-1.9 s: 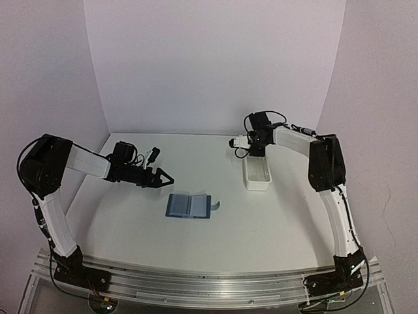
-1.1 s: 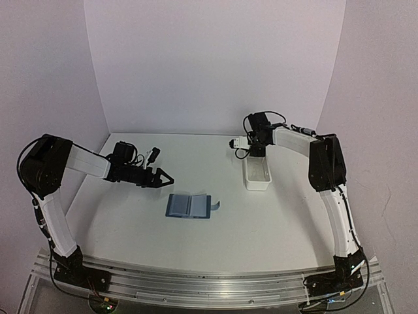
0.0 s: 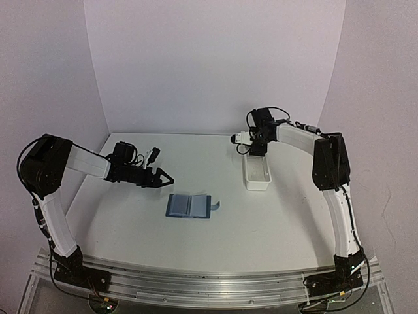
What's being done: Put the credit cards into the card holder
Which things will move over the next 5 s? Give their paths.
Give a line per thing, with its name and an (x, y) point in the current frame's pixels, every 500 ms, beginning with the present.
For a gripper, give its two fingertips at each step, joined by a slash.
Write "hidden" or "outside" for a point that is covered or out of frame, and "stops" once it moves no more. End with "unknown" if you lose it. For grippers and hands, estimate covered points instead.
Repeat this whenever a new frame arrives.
robot's right gripper: (253, 153)/(254, 137) (253, 151)/(252, 131) (252, 150)/(251, 136) (252, 147)/(252, 143) (253, 144)/(253, 144) (254, 146)/(254, 146) (254, 143)/(254, 143) (254, 141)/(254, 141) (254, 141)/(254, 141) (254, 142)/(254, 142) (253, 122)/(253, 122)

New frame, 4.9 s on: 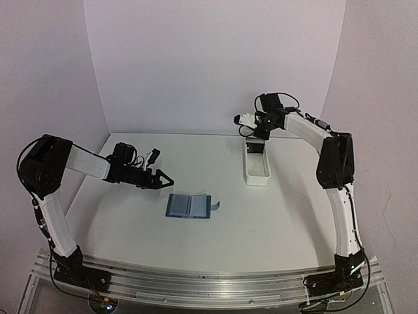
white credit card: hidden (238, 99) (195, 124) (169, 143) (171, 155) (175, 188) (179, 192) (182, 197) (185, 200) (186, 203) (186, 206)
robot's left gripper: (161, 184)/(172, 183) (161, 164)/(168, 167) (166, 144)/(164, 149) (171, 144)/(170, 145) (171, 149)/(171, 149) (176, 189)/(176, 189) (183, 197)/(184, 197) (185, 199)/(185, 199) (186, 200)/(186, 200) (188, 204)/(188, 204) (188, 207)/(188, 207)
robot's right gripper: (253, 130)/(253, 130) (229, 90)/(229, 90) (183, 134)/(183, 134) (177, 137)/(177, 137) (180, 141)/(185, 140) (196, 186)/(202, 189) (202, 198)/(208, 200) (202, 202)/(207, 203) stops

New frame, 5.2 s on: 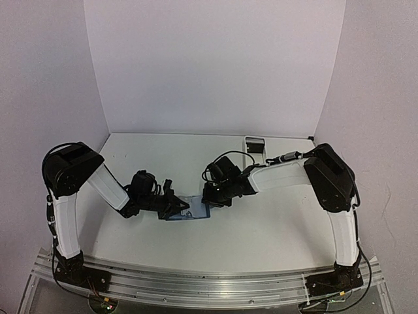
robot's left gripper: (188, 208)/(188, 207) (191, 208)/(192, 207) (191, 205)/(204, 197) (185, 206)/(204, 196) (182, 198)/(202, 192) (175, 199)/(190, 196) (174, 208)/(179, 207) (181, 209)/(182, 209) (183, 207)/(186, 206) (177, 204)/(185, 201) (186, 208)/(192, 205)

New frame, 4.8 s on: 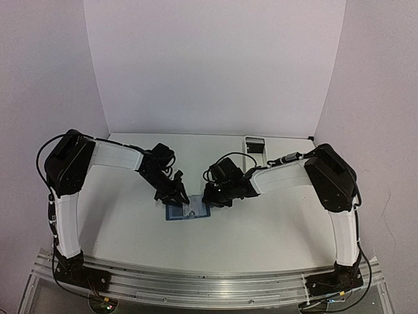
blue card holder: (188, 207) (188, 207) (187, 207) (187, 207) (187, 207) (190, 207) (198, 206) (195, 207) (191, 208) (186, 209) (185, 209)
white credit card: (191, 207) (198, 206) (197, 205) (197, 205) (197, 205) (198, 204) (202, 201) hidden hidden hidden hidden
robot's left gripper: (182, 207)/(188, 204) (191, 208)/(197, 205) (188, 205)/(195, 202) (176, 192)/(189, 186) (155, 207)/(173, 198) (168, 206)/(181, 195) (179, 206)/(186, 199) (181, 206)/(187, 202) (178, 206)/(184, 203) (166, 203)/(177, 197) (157, 200)/(170, 194)
robot's right gripper: (203, 201)/(207, 202) (203, 201)/(207, 202) (204, 201)/(207, 202) (206, 178)/(215, 181) (205, 198)/(215, 201) (209, 203)/(212, 204) (211, 202)/(213, 203) (205, 191)/(205, 191) (180, 199)/(188, 202) (166, 194)/(183, 197) (171, 176)/(187, 179)

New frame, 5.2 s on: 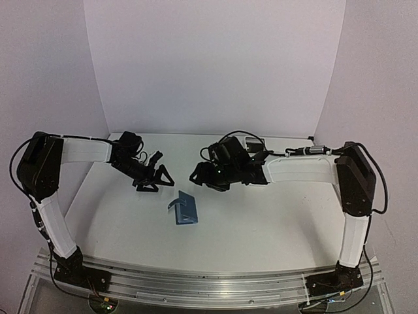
blue card holder: (185, 209) (179, 213) (180, 214) (184, 214) (185, 209) (185, 208) (189, 185) (186, 153) (183, 134) (179, 130) (175, 158)
robot's left gripper: (158, 191)/(174, 185) (160, 210)/(177, 205) (173, 209)/(174, 209) (176, 210)/(176, 210) (178, 201)/(178, 201) (178, 203)/(178, 203) (164, 164)/(171, 169) (168, 142)/(175, 150) (168, 128)/(170, 129) (171, 127)/(171, 127) (163, 157)/(164, 159)
robot's right gripper: (190, 180)/(204, 184) (179, 210)/(193, 212) (179, 210)/(192, 212) (191, 211)/(204, 215) (188, 213)/(197, 216) (187, 215)/(188, 215) (193, 188)/(193, 188) (190, 158)/(190, 158) (186, 129)/(187, 129) (181, 127)/(183, 127) (189, 146)/(202, 153)

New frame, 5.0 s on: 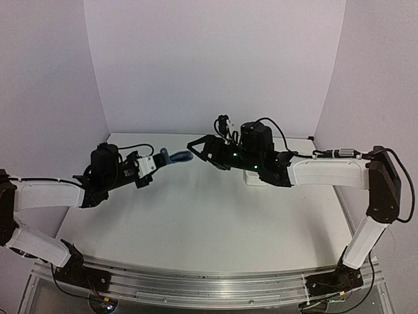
blue card holder: (175, 158) (174, 156) (175, 157) (193, 170) (187, 179) (184, 181) (183, 176) (183, 158) (185, 148) (184, 150) (183, 151)
robot's left gripper: (162, 160)/(163, 162) (163, 154)/(164, 156) (164, 155)/(164, 160) (165, 150)/(164, 179) (179, 171)/(174, 189) (178, 177)/(176, 184) (179, 178)/(179, 179) (177, 155)/(177, 156) (178, 147)/(178, 148) (182, 155)/(179, 161) (182, 159)/(179, 166)
robot's right gripper: (189, 146)/(202, 153) (179, 153)/(192, 171) (177, 153)/(177, 154) (195, 168)/(196, 168) (185, 180)/(185, 178) (184, 180)/(184, 178) (184, 181)/(185, 174) (196, 151)/(206, 139) (189, 143)/(191, 141) (187, 147)/(187, 146) (184, 148)/(185, 147)

